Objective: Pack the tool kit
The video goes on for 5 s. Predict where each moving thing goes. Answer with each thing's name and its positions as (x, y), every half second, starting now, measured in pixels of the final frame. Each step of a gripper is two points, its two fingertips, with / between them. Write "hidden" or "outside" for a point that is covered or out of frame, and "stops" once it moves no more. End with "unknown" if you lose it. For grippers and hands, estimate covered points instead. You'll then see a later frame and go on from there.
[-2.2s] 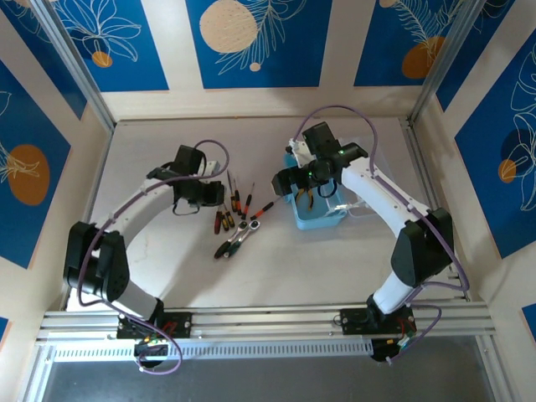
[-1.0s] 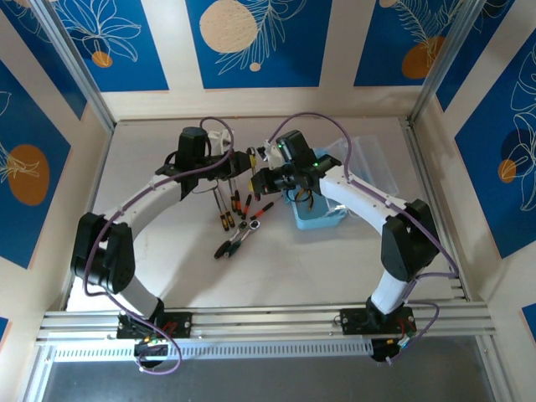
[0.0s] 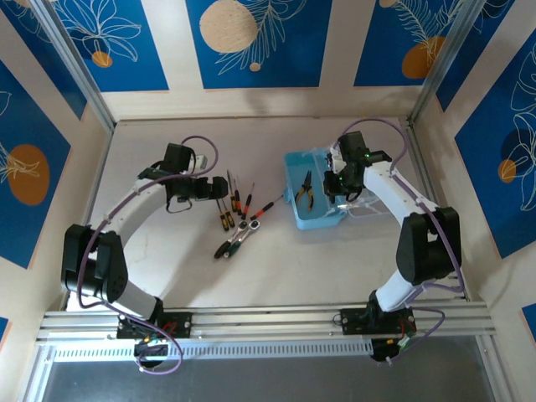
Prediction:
file with yellow and black handle: (221, 210) (221, 210) (221, 210) (221, 210) (221, 210) (221, 210) (223, 207) (233, 189) (244, 172) (279, 161) (316, 154)
robot's left gripper: (198, 194)/(224, 191) (198, 194)/(224, 191) (199, 194)/(225, 191) (199, 195)/(225, 192) (208, 209)/(224, 207) (215, 218)/(228, 217) (214, 219)/(223, 218) (216, 218)/(217, 218) (222, 204)/(222, 204) (279, 178)/(279, 178) (282, 176)/(286, 176)
robot's right gripper: (329, 191)/(332, 190) (336, 186)/(339, 186) (345, 187)/(349, 185) (331, 182)/(346, 177) (291, 183)/(318, 173) (287, 186)/(314, 177) (289, 188)/(316, 180) (289, 188)/(316, 180) (289, 185)/(316, 180) (277, 158)/(291, 159) (281, 157)/(282, 157)

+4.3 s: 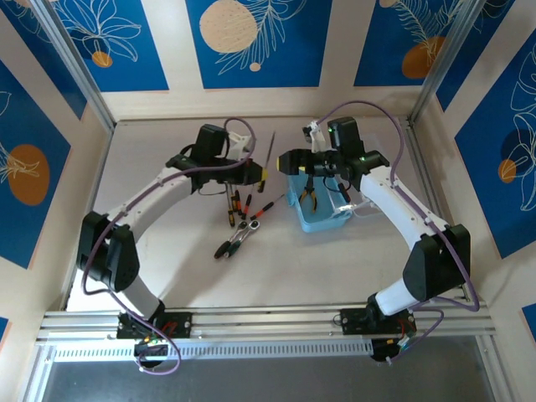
file with yellow and black handle: (267, 163) (304, 156) (341, 149) (360, 160) (365, 166) stops
robot's left gripper: (264, 176)/(265, 176) (284, 176)/(285, 176) (252, 174)/(269, 172) (223, 188)/(247, 186) (222, 192)/(245, 190) (221, 193)/(244, 191) (207, 200)/(233, 201) (231, 193)/(246, 197) (243, 197)/(252, 200) (247, 199)/(250, 200) (249, 199)/(251, 200)
robot's right gripper: (278, 165)/(297, 165) (280, 157)/(282, 157) (327, 145)/(327, 145) (360, 151)/(361, 150) (361, 159)/(362, 158) (358, 162)/(366, 159) (342, 158)/(373, 153) (340, 171)/(370, 167) stops

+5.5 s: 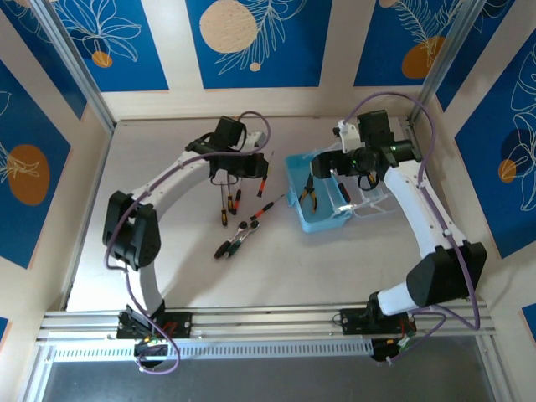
small red and black screwdriver: (265, 175) (277, 166) (279, 160) (282, 158) (351, 141) (378, 157) (380, 164) (380, 164) (381, 166) hidden hidden
robot's left gripper: (266, 172)/(267, 172) (279, 163)/(279, 163) (281, 157)/(281, 157) (279, 156)/(280, 156) (229, 164)/(251, 160) (211, 186)/(237, 185) (210, 188)/(236, 186) (210, 188)/(236, 187) (208, 190)/(235, 191) (227, 210)/(241, 214) (229, 232)/(240, 235)
robot's right gripper: (316, 169)/(344, 164) (279, 168)/(296, 165) (273, 173)/(281, 172) (279, 171)/(280, 171) (343, 152)/(344, 152) (384, 170)/(385, 170) (388, 170)/(389, 170) (383, 174)/(389, 172) (366, 166)/(395, 157) (330, 178)/(360, 172) (325, 178)/(354, 173)

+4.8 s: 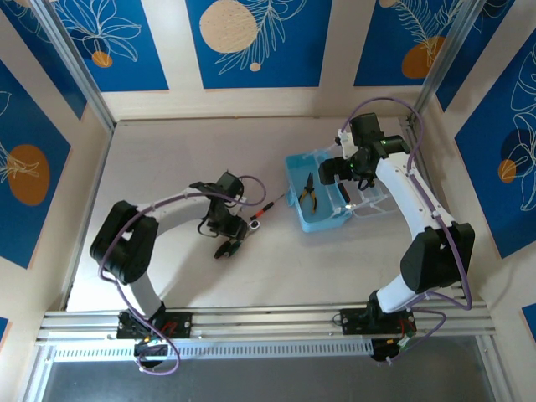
ratchet wrench with red and black handle: (230, 240) (230, 240) (229, 240) (229, 238) (247, 209) (265, 182) (279, 167) (306, 163) (337, 175) (340, 181) (339, 181)
robot's left gripper: (227, 232)/(240, 237) (231, 232)/(238, 234) (232, 232)/(234, 233) (232, 231)/(233, 231) (244, 202)/(245, 202) (274, 165)/(274, 164) (279, 156)/(280, 156) (250, 162)/(270, 159) (216, 178)/(241, 177) (215, 184)/(240, 183) (215, 184)/(241, 183)
robot's right gripper: (327, 178)/(356, 173) (322, 178)/(351, 173) (318, 180)/(347, 174) (320, 181)/(349, 175) (318, 178)/(347, 174) (279, 176)/(301, 171) (271, 176)/(275, 175) (300, 171)/(303, 171) (341, 183)/(345, 183) (343, 182)/(347, 181) (338, 179)/(349, 175)

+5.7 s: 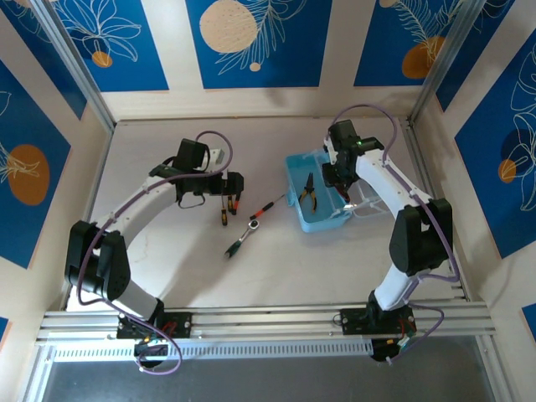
file with yellow and black handle: (224, 206) (224, 206) (224, 206) (224, 206) (221, 206) (233, 197) (264, 175) (278, 168) (281, 166) (337, 157) (368, 162)
robot's left gripper: (215, 187)/(240, 186) (214, 191)/(240, 190) (209, 197)/(234, 197) (212, 209)/(226, 210) (218, 213)/(222, 213) (219, 212)/(220, 212) (258, 184)/(258, 184) (277, 179)/(278, 179) (278, 180)/(279, 180) (230, 178)/(253, 177) (217, 188)/(243, 188)
robot's right gripper: (332, 181)/(342, 178) (329, 188)/(339, 186) (327, 185)/(338, 184) (318, 186)/(345, 182) (317, 185)/(346, 180) (315, 183)/(343, 178) (297, 162)/(320, 163) (281, 158)/(294, 160) (278, 158)/(279, 158) (355, 145)/(355, 145) (366, 153)/(366, 153)

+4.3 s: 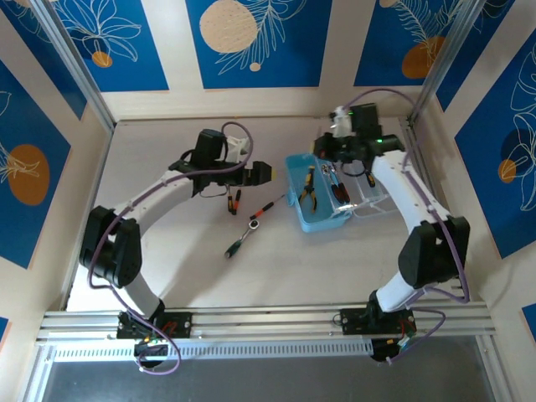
file with yellow and black handle: (314, 157) (373, 158) (362, 168) (359, 168) (359, 168) (359, 168) (359, 168) (359, 168) (359, 168) hidden hidden
small red and black screwdriver: (266, 208) (266, 208) (266, 208) (266, 208) (266, 208) (266, 208) (266, 208) (267, 207) (262, 182) (272, 173) (282, 164)
robot's left gripper: (255, 178)/(273, 176) (218, 184)/(244, 185) (217, 188)/(242, 189) (219, 188)/(240, 189) (236, 197)/(245, 199) (260, 205)/(265, 208) (263, 205)/(270, 210) (266, 205)/(267, 206) (264, 181)/(265, 181) (284, 164)/(284, 164) (288, 159)/(288, 159)
robot's right gripper: (313, 150)/(313, 150) (372, 150)/(373, 150) (359, 156)/(360, 156) (354, 152)/(365, 149) (322, 156)/(351, 149) (316, 168)/(344, 162) (315, 168)/(343, 163) (316, 167)/(344, 161) (312, 169)/(338, 165) (283, 173)/(300, 170) (282, 172)/(287, 172)

